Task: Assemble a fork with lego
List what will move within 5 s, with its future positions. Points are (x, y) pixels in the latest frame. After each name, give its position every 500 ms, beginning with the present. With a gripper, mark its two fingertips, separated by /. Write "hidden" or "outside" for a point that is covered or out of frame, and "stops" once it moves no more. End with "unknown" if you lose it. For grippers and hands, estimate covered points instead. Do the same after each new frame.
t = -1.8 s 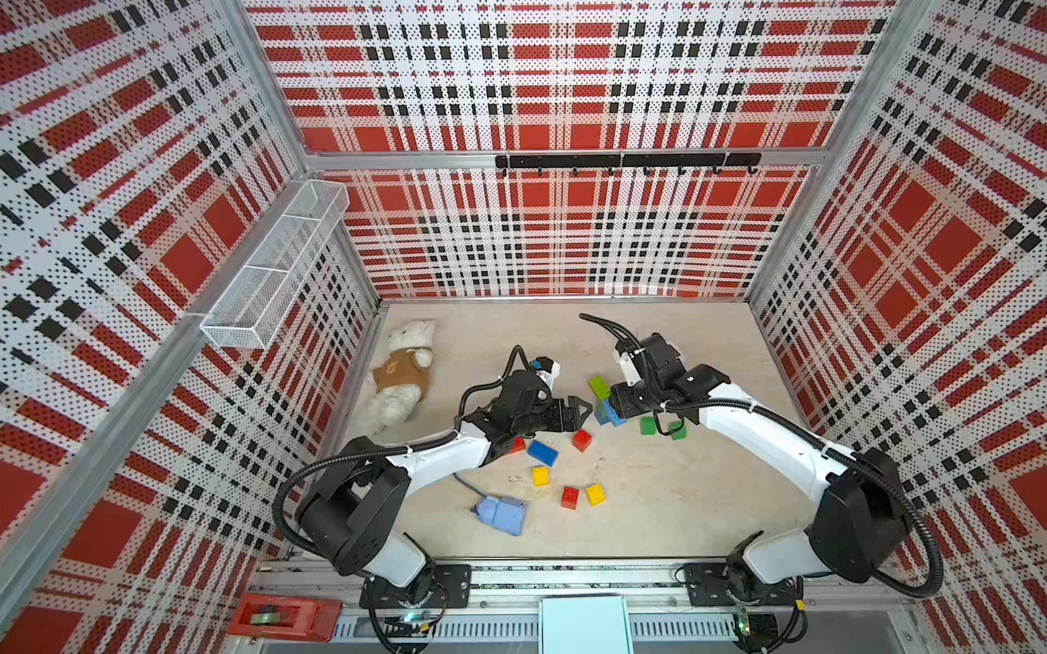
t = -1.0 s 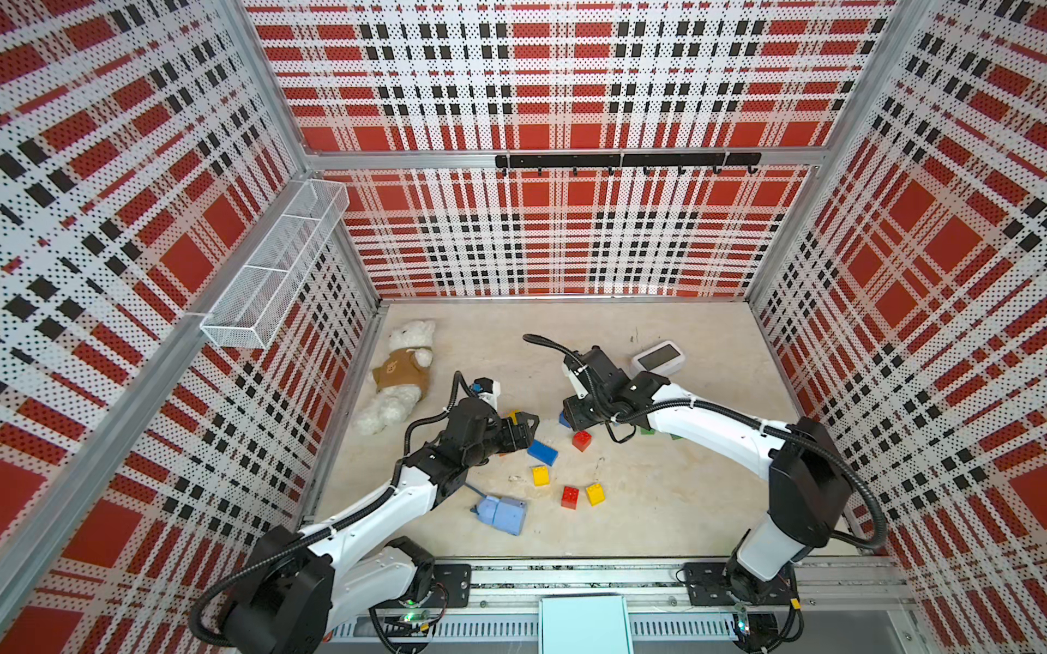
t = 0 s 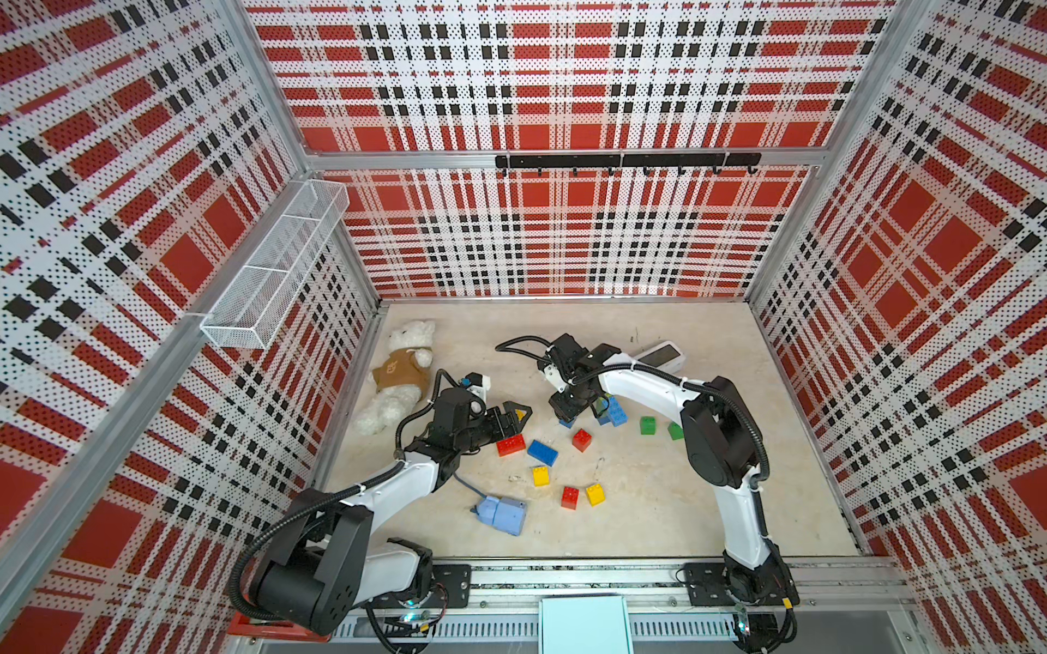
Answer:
small blue lego brick: (566, 419) (566, 419) (566, 419) (568, 402) (600, 394) stops
robot's left gripper: (506, 420)/(530, 410) (506, 420)/(530, 410) (506, 420)/(530, 410) (516, 402)/(542, 396) (552, 401)/(580, 401) (555, 404)/(583, 404) stops
robot's right gripper: (558, 416)/(573, 404) (561, 417)/(572, 408) (561, 417)/(571, 409) (565, 397)/(576, 391) (600, 384)/(613, 379) (600, 388)/(612, 383) stops

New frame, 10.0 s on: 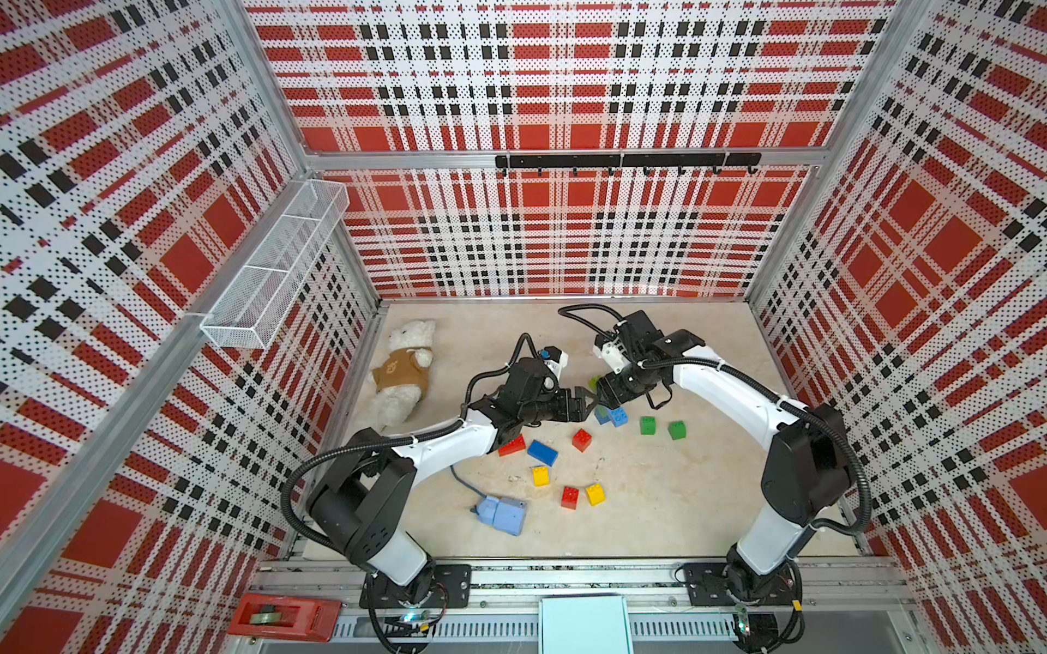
green lego brick: (677, 430) (677, 430) (677, 430) (677, 430) (677, 430) (677, 430) hidden (602, 427) hidden hidden hidden
robot's left gripper: (570, 399)/(599, 400) (576, 402)/(606, 408) (621, 413)/(653, 432) (619, 415)/(651, 433) (616, 411)/(648, 428) (608, 403)/(639, 418) (577, 379)/(604, 385) (565, 376)/(589, 377) (599, 369)/(615, 372) (602, 382)/(614, 385) (603, 384)/(613, 387)
robot's right gripper: (597, 401)/(620, 390) (636, 390)/(657, 387) (669, 414)/(688, 418) (668, 426)/(687, 429) (669, 426)/(686, 428) (672, 425)/(685, 426) (643, 402)/(655, 399) (600, 420)/(611, 414) (621, 400)/(633, 395) stops

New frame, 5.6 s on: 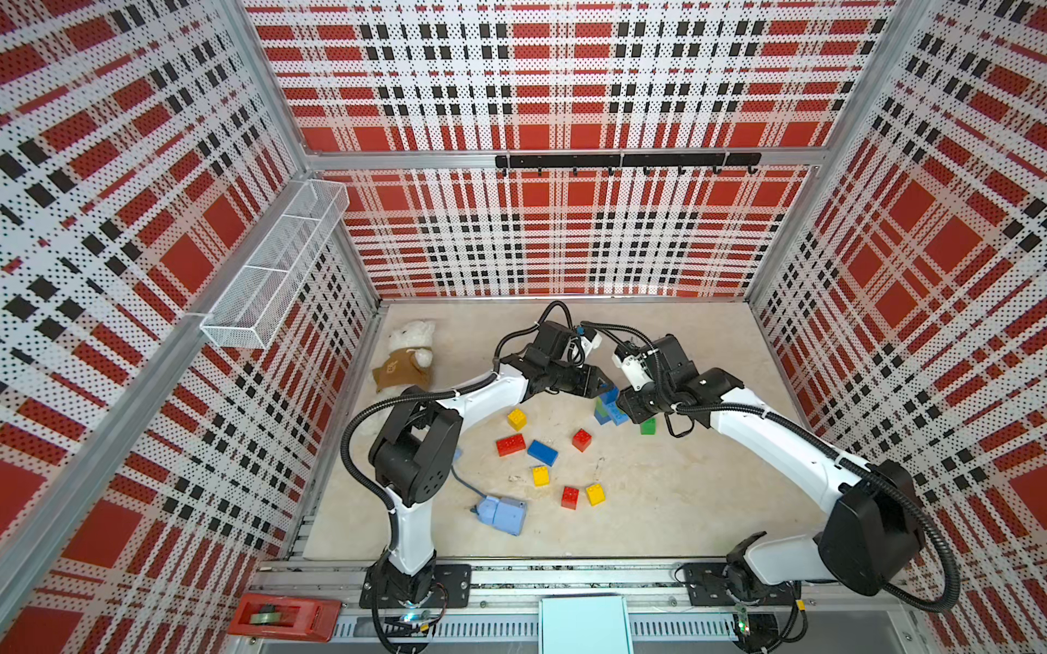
robot's right gripper: (617, 403)/(629, 397) (616, 407)/(627, 401) (616, 409)/(627, 404) (616, 411)/(627, 406) (616, 411)/(626, 405) (614, 411)/(625, 405) (612, 411)/(623, 405) (610, 412)/(624, 404) (606, 399)/(631, 389) (614, 392)/(640, 400) (615, 399)/(629, 422)

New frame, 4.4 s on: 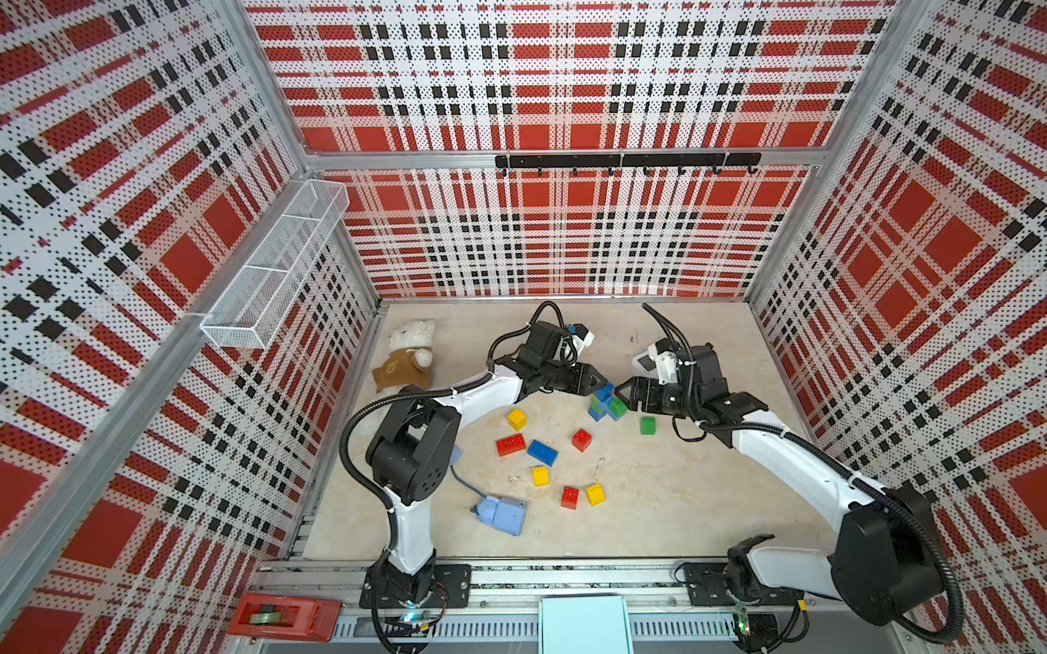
robot's right gripper: (615, 390)/(641, 394) (614, 398)/(630, 419) (614, 393)/(621, 415) (614, 396)/(619, 413) (614, 396)/(617, 411) (613, 390)/(622, 413) (636, 393)/(662, 408) (638, 415)/(666, 422) (640, 425)/(662, 430) (639, 418)/(657, 421) (643, 421)/(657, 423)

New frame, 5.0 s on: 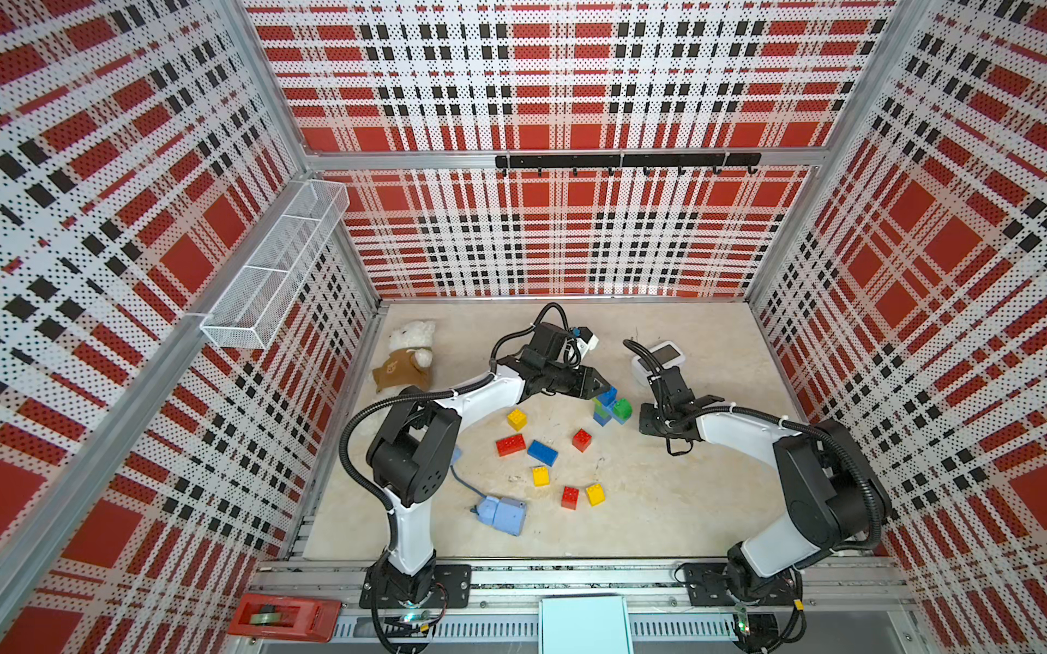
green lego brick: (622, 409) (623, 409) (623, 405) (623, 405) (623, 399) (623, 388) (617, 385) (610, 383) stops
robot's left gripper: (600, 386)/(610, 388) (601, 386)/(612, 389) (604, 378)/(616, 381) (598, 358)/(610, 360) (590, 378)/(602, 379) (583, 393)/(594, 394) (581, 407)/(592, 408) (583, 410)/(596, 412) (585, 421)/(603, 423) (592, 422)/(610, 424) (593, 425)/(617, 428)
robot's right gripper: (643, 421)/(657, 423) (647, 406)/(660, 408) (655, 391)/(668, 392) (608, 419)/(617, 412) (614, 428)/(625, 423) (623, 419)/(635, 417) (635, 408)/(647, 408) (640, 402)/(653, 401) stops

